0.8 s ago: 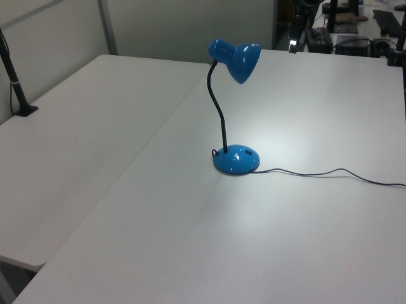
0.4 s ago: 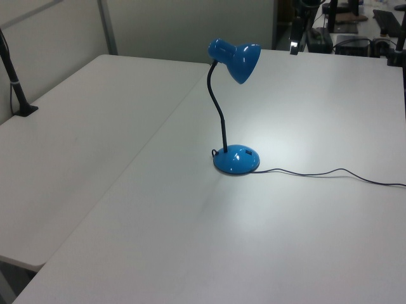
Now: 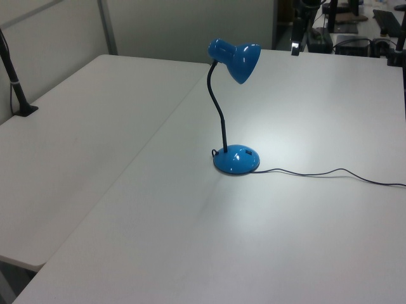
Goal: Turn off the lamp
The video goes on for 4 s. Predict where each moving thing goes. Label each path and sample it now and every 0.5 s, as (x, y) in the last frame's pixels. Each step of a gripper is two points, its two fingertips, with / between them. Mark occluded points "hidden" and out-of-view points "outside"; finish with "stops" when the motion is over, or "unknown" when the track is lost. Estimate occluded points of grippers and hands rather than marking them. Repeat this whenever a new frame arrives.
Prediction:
gripper: (302, 45)/(295, 55) (308, 63)/(312, 74) (291, 105)/(291, 111) (267, 138)/(267, 138) (255, 148)/(255, 148) (253, 154)/(253, 154) (260, 157)/(260, 157) (299, 122)/(298, 127) (304, 64)/(298, 77)

